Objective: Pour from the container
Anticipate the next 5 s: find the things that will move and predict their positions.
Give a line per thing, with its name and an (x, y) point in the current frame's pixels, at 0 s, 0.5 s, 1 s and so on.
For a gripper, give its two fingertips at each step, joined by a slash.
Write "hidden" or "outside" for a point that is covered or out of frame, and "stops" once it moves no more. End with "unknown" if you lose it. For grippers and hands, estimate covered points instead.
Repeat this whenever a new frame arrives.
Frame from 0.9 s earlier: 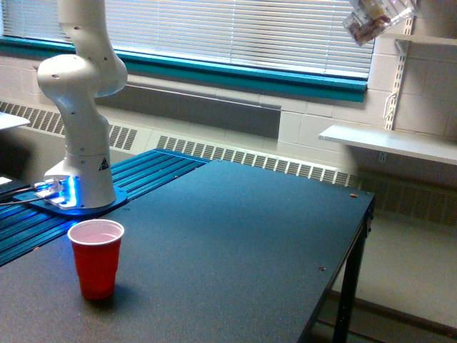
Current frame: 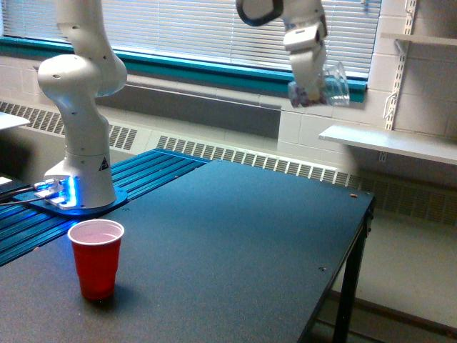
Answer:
clear plastic cup: (320, 86) (295, 89) (274, 78) (241, 15) (224, 3) (205, 16) (188, 45) (170, 63) (150, 72) (130, 76) (114, 75)
wrapped peppermint candy: (321, 101) (296, 103) (275, 93) (252, 28) (238, 18) (221, 35) (202, 86) (192, 177) (188, 245) stops
wrapped peppermint candy: (311, 101) (287, 101) (267, 89) (234, 25) (223, 14) (207, 29) (197, 64) (216, 174) (233, 264) stops
wrapped peppermint candy: (305, 101) (281, 101) (260, 89) (227, 25) (215, 13) (198, 27) (184, 57) (168, 74) (152, 85) (141, 96) (128, 107)
wrapped peppermint candy: (299, 101) (275, 100) (253, 88) (220, 26) (208, 14) (191, 27) (176, 55) (159, 70) (142, 80) (127, 89) (111, 91)
wrapped peppermint candy: (298, 94) hidden hidden (214, 6) (207, 7) (190, 21) (171, 49) (154, 65) (139, 73) (124, 80) (106, 80)
wrapped peppermint candy: (303, 94) hidden hidden (219, 6) (212, 7) (196, 22) (176, 49) (159, 65) (143, 73) (128, 78) (112, 77)
wrapped peppermint candy: hidden hidden hidden hidden hidden hidden (163, 60) (150, 66) (134, 73) (120, 76) (102, 76)
wrapped peppermint candy: (294, 90) hidden hidden hidden hidden hidden (164, 51) (151, 59) (133, 67) (115, 70) (101, 69)
gripper: (321, 98)/(322, 97) (291, 90)/(292, 88) (270, 90)/(272, 88) (246, 26)/(248, 23) (217, 2)/outside (207, 23)/(208, 20) (184, 40)/(186, 38) (165, 71)/(168, 69) (146, 77)/(148, 74) (130, 81)/(132, 77) (112, 79)/(114, 75)

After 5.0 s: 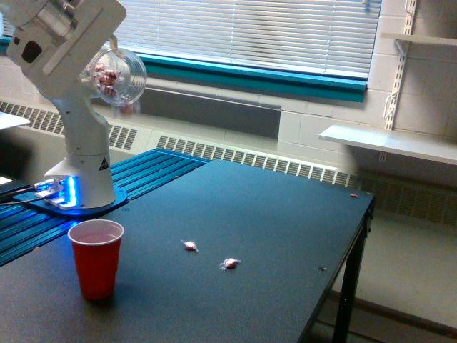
clear plastic cup: (113, 75) (117, 81) (128, 75) (128, 70) (119, 78) (112, 99) (105, 115) (85, 133) (64, 133) (73, 134) (90, 150)
red plastic cup: (96, 258) (85, 262) (85, 262) (85, 262) (85, 262) (85, 262) (85, 262) (85, 262) (80, 275) (75, 287) (75, 287)
wrapped peppermint candy: (127, 108) (191, 267) (211, 271) (219, 272) stops
wrapped peppermint candy: (110, 91) (122, 103) (177, 236) (209, 291) (218, 292) stops
wrapped peppermint candy: (105, 80) (109, 84) (121, 81) (121, 76) (111, 83) (105, 104) (104, 130) (95, 171) (115, 243) (120, 233) (120, 233)
wrapped peppermint candy: (111, 77) (114, 81) (126, 79) (127, 75) (117, 82) (112, 103) (112, 130) (105, 174) (130, 273) (128, 253) (128, 253)
wrapped peppermint candy: (101, 76) (105, 79) (117, 75) (117, 71) (108, 78) (101, 98) (99, 129) (89, 183) hidden (178, 341) (180, 342)
wrapped peppermint candy: (100, 69) (106, 72) (121, 71) (122, 68) (112, 75) (106, 94) (101, 114) (83, 139) (62, 189) (26, 293) (12, 294)
gripper: (111, 79)/(113, 75) (111, 82)/(113, 79) (120, 80)/(123, 77) (126, 71)/(129, 68) (112, 71)/(115, 67) (106, 100)/(108, 96) (102, 110)/(104, 107) (78, 139)/(81, 135) (58, 133)/(61, 129) (62, 128)/(65, 124) (88, 151)/(90, 148)

